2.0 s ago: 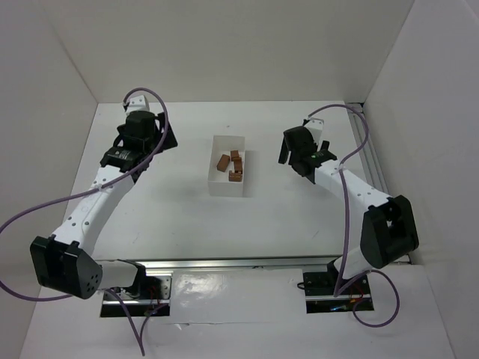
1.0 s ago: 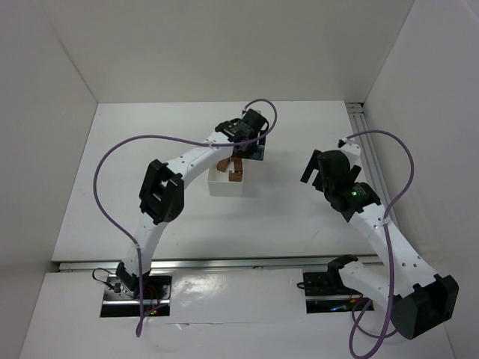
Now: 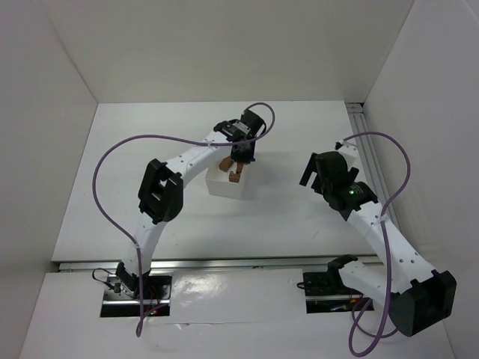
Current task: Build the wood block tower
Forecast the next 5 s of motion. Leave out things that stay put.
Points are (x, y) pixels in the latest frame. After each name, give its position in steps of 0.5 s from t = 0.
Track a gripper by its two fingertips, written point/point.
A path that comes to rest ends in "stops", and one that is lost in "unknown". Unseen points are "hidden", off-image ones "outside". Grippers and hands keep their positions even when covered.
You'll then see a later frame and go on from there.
white perforated plastic bin: (228, 168) (246, 161) (257, 155) (259, 159) (261, 163) (263, 166) (269, 161) (272, 154) (280, 148) (284, 152) (269, 142)
brown arch wood block: (239, 167) hidden hidden hidden hidden hidden hidden hidden (250, 152) (250, 152) hidden
brown triangular wood block: (234, 177) hidden hidden hidden hidden hidden hidden hidden (255, 156) (255, 156) hidden
robot's left gripper: (245, 161)/(246, 161) (250, 146)/(250, 146) (255, 146)/(255, 145) (255, 151)/(255, 151) (255, 154)/(255, 154) (261, 149)/(261, 148) (264, 144)/(264, 143) (267, 139)/(267, 138) (274, 132)/(274, 132) (282, 142)/(282, 142) (264, 126)/(264, 126)
robot's right gripper: (308, 176)/(334, 186) (309, 173)/(335, 183) (309, 170)/(335, 180) (309, 170)/(335, 181) (308, 171)/(334, 181) (307, 172)/(333, 181) (307, 172)/(333, 181) (306, 172)/(332, 182) (306, 173)/(332, 182) (310, 162)/(336, 172) (319, 146)/(347, 158)

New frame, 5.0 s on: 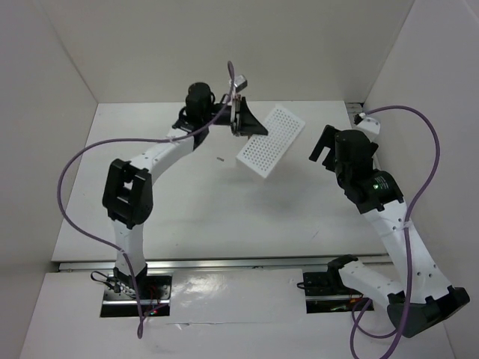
white perforated plastic bin: (270, 142) (190, 135) (163, 149) (151, 156) (134, 145) (130, 141) stops
brown rectangular wood block: hidden (264, 141) (264, 141) (264, 141) (264, 141) hidden hidden (264, 141) (265, 141) (264, 143) (256, 147)
brown triangular wood block: hidden (255, 156) (255, 156) (255, 156) (255, 156) (255, 156) (260, 156) (274, 156) (279, 156) stops
robot's left gripper: (266, 131)/(266, 131) (199, 130)/(199, 129) (181, 145)/(182, 145) (161, 147)/(161, 147) (139, 134)/(160, 132) (180, 129)/(205, 130) (182, 152)/(204, 150) (190, 152)/(212, 151) (193, 153)/(216, 153) (192, 153)/(214, 153) (178, 162)/(199, 159)
robot's right gripper: (318, 146)/(346, 157) (313, 149)/(340, 159) (294, 162)/(321, 168) (282, 162)/(307, 166) (276, 159)/(300, 164) (252, 154)/(274, 157) (255, 154)/(270, 157) (277, 152)/(297, 156) (262, 130)/(280, 133) (262, 142)/(270, 143) (256, 147)/(262, 148)

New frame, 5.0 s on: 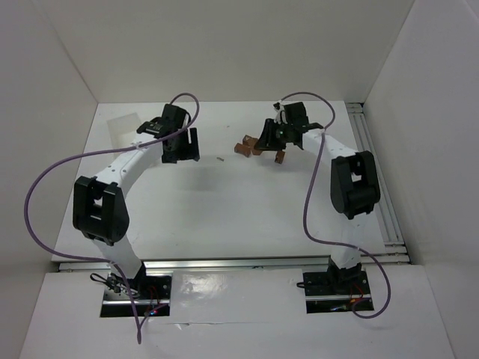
brown rectangular wood block: (256, 147) (243, 166) (254, 172) (255, 174) (251, 172) (250, 172) (250, 172) (249, 172) (246, 172) (245, 174) (248, 176)
robot's left gripper: (176, 161)/(198, 159) (191, 160)/(209, 156) (183, 159)/(200, 154) (181, 160)/(199, 155) (182, 161)/(199, 155) stops
robot's right gripper: (255, 147)/(261, 149) (246, 166)/(250, 168) (252, 172)/(260, 171) (244, 179)/(263, 180) (231, 175)/(247, 175) (237, 167)/(260, 166) (239, 172)/(263, 170) (239, 173)/(259, 172) (239, 174)/(255, 173) (239, 175)/(256, 173) (239, 176)/(260, 173)

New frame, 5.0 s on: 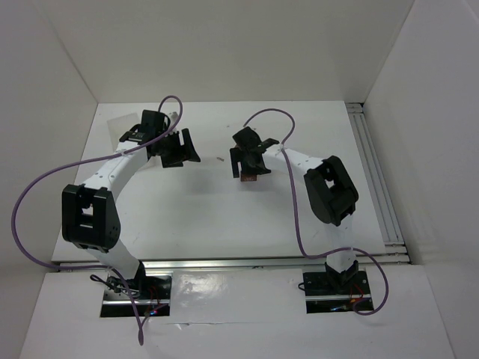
brown arch wood block: (242, 150) (242, 150) (242, 150) hidden hidden (242, 150) hidden hidden hidden (257, 158) (255, 157)
robot's right gripper: (239, 175)/(260, 173) (256, 153)/(275, 154) (258, 138)/(274, 140) (237, 144)/(258, 148) (235, 149)/(255, 155) (236, 145)/(252, 149) (236, 147)/(252, 151) (237, 147)/(253, 150) (239, 128)/(255, 131) (250, 158)/(267, 158) (248, 157)/(264, 156)

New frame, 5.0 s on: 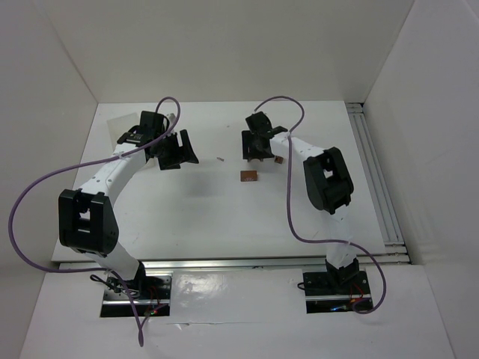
brown triangular wood block: (279, 156) (279, 156) (279, 156) (278, 156) (276, 156) (278, 157) (278, 157) hidden hidden (248, 170) (248, 171)
robot's right gripper: (248, 157)/(264, 156) (246, 158)/(263, 157) (260, 138)/(280, 139) (277, 151)/(296, 156) (274, 151)/(292, 156) (270, 155)/(287, 159) (275, 155)/(287, 157) (244, 160)/(258, 160) (243, 171)/(256, 171) stops

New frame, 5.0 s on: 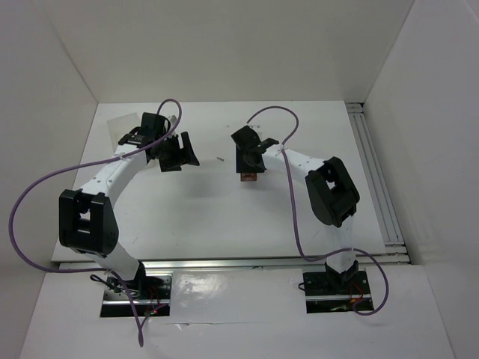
brown arch wood block: hidden hidden (254, 159) (254, 159) (254, 159) (256, 159) (258, 147) (275, 160) (277, 162) (276, 165) (276, 167)
robot's right gripper: (242, 170)/(255, 170) (240, 170)/(257, 170) (239, 155)/(259, 155) (249, 144)/(271, 145) (246, 154)/(268, 153) (249, 158)/(264, 157) (250, 141)/(266, 141) (270, 159)/(286, 161) (270, 160)/(286, 162) (268, 162)/(284, 164) (269, 165)/(285, 167)

